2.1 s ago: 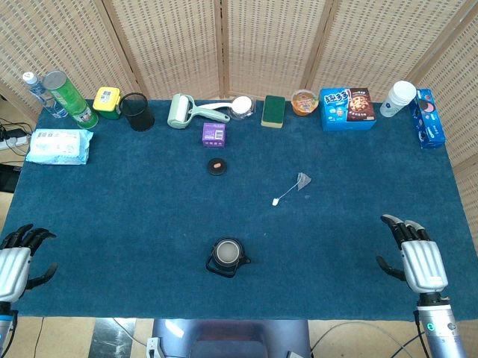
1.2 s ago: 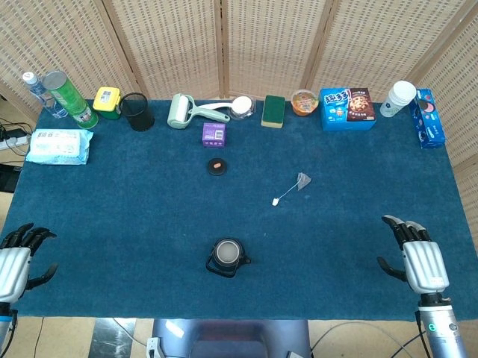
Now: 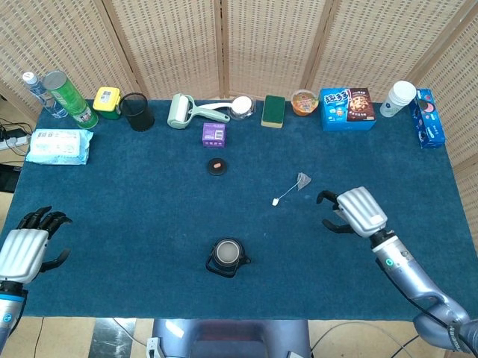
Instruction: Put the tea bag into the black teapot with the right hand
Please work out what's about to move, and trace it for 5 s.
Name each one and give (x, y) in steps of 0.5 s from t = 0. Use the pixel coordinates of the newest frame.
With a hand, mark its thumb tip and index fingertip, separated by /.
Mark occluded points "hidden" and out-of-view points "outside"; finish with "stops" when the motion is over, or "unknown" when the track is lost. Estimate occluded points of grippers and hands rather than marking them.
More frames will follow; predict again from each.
left robot hand: (69, 249)/(72, 221) (73, 243)/(77, 215) (75, 237)/(80, 209) (74, 233)/(79, 205) (72, 232)/(76, 204) (70, 232)/(74, 205) (69, 232)/(73, 205) (68, 232)/(72, 205) (66, 232)/(69, 204) stops
right robot hand: (323, 221)/(317, 202) (301, 213)/(296, 200) (285, 206)/(280, 197) (275, 204)/(271, 197) stops

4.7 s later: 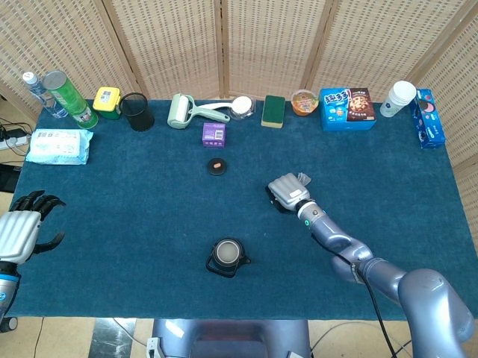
tea bag with string and tag: (300, 183) hidden hidden (289, 195) (275, 219) (262, 238) (261, 237) (251, 246) (238, 254) (241, 247) (238, 247)
left robot hand: (63, 233)/(66, 205) (65, 233)/(68, 205) (67, 234)/(70, 206) (69, 240)/(72, 212) (72, 246)/(75, 218) (70, 248)/(72, 220) (65, 248)/(67, 220) (61, 249)/(62, 221) (56, 250)/(57, 222) (52, 250)/(53, 222) (50, 251)/(51, 222)
right robot hand: (273, 202)/(271, 200) (276, 201)/(274, 198) (277, 200)/(275, 198) (275, 202)/(273, 200) (273, 210)/(271, 207) (269, 222)/(266, 219) (261, 229)/(258, 227) (252, 235)/(249, 232) (242, 238)/(239, 236) (233, 243)/(230, 241) (227, 243)/(224, 241)

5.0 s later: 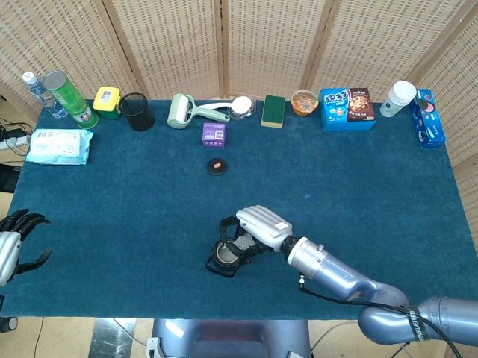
tea bag with string and tag: (238, 247) (228, 254) (222, 256) (223, 253) stops
left robot hand: (50, 251)/(51, 222) (49, 251)/(49, 223) (47, 251)/(47, 223) (47, 251)/(48, 223) (50, 249)/(51, 221) (57, 247)/(58, 220) (60, 247)/(61, 219) (60, 246)/(62, 218) (58, 243)/(59, 215) stops
right robot hand: (227, 243)/(224, 241) (224, 245)/(221, 242) (223, 245)/(220, 243) (225, 248)/(222, 246) (240, 247)/(237, 244) (262, 245)/(259, 243) (273, 244)/(263, 231) (279, 243)/(260, 220) (274, 243)/(247, 229) (258, 258)/(231, 247) (250, 258)/(227, 249)

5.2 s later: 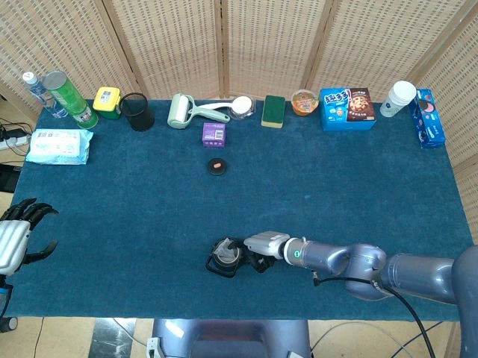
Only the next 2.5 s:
left robot hand: (56, 241)/(58, 213) (55, 241)/(57, 213) (56, 242)/(58, 214) (55, 248)/(56, 220) (55, 254)/(55, 226) (57, 259)/(57, 230)
right robot hand: (249, 257)/(227, 248) (246, 260)/(225, 252) (247, 254)/(224, 242) (270, 233)/(246, 214) (308, 213)/(287, 189) (346, 203)/(331, 181)

